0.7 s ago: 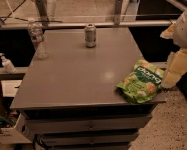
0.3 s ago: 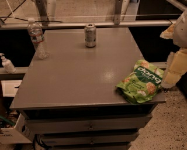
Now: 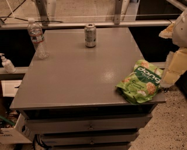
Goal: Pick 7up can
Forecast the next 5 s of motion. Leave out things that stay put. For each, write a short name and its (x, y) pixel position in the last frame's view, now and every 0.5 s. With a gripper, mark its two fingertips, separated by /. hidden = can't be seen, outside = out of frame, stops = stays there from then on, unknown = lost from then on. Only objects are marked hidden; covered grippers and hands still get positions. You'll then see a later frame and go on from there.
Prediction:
robot gripper: (164, 85)/(160, 35) (146, 78)/(144, 35) (134, 70)/(136, 34) (126, 62)/(132, 33) (117, 54)/(127, 33) (116, 53)/(126, 33) (110, 51)/(122, 33) (103, 48)/(116, 31) (95, 44)/(109, 30) (88, 41)/(102, 28) (81, 40)/(94, 28)

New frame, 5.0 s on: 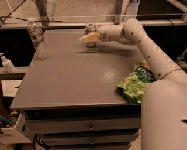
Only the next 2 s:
silver 7up can: (91, 35) (92, 35) (93, 34) (94, 31) (94, 25)
robot gripper: (81, 40)/(94, 28) (83, 38)/(93, 29) (85, 37)/(91, 30) (86, 34)/(90, 29) (86, 28)/(91, 23)

